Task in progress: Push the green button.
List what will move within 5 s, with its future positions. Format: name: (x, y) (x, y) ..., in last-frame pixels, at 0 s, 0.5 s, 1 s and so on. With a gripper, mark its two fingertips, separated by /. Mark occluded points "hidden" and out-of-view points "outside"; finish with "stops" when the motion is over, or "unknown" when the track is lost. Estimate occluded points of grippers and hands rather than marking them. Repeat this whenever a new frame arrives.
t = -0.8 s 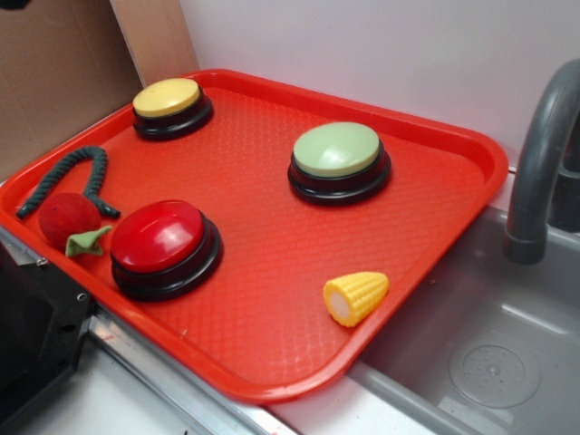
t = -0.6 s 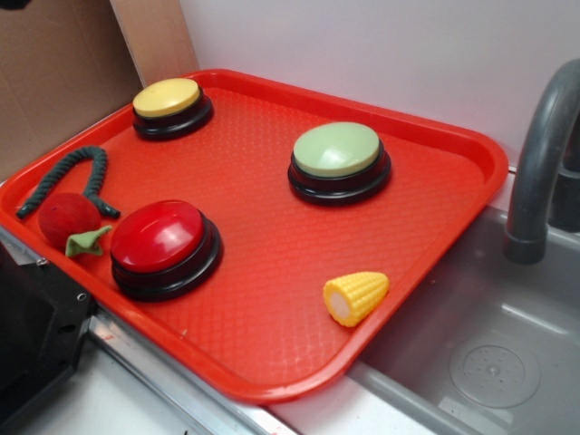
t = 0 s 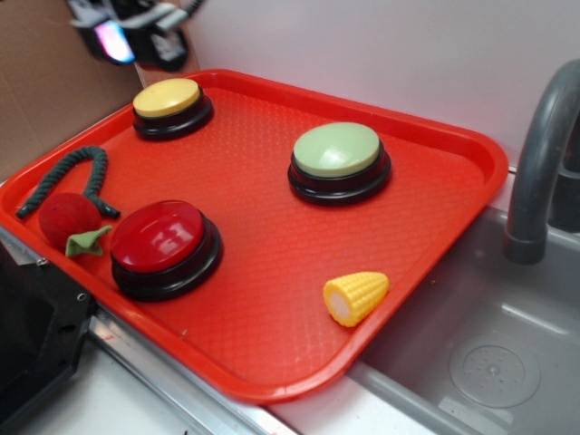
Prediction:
robot's right gripper: (130, 70)/(173, 74) (170, 82)/(212, 87) (246, 88)/(285, 106) (296, 108)/(333, 134) (322, 127)/(359, 155) (331, 130)/(367, 159) (318, 106)/(351, 139) (319, 96)/(352, 130) (322, 138)/(353, 171) (325, 141)/(356, 173) (311, 112)/(344, 145)

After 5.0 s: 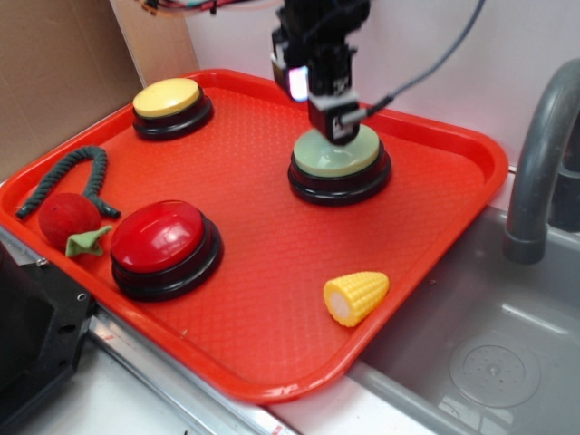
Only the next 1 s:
robot's right gripper: (311, 112)/(344, 145) (297, 78)/(335, 108) (288, 47)/(329, 75)

